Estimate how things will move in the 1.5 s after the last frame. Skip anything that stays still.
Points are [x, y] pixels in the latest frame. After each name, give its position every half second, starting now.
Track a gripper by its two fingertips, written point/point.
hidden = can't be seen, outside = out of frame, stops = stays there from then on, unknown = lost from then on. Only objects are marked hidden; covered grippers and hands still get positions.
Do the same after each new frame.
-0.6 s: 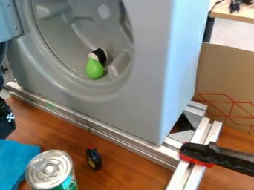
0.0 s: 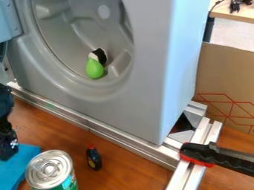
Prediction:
green tin can with silver lid: [52, 173] [61, 175] [77, 179] [115, 187]
black robot gripper: [3, 159]/[8, 159] [20, 171]/[25, 170] [47, 186]/[52, 184] [86, 189]/[91, 189]

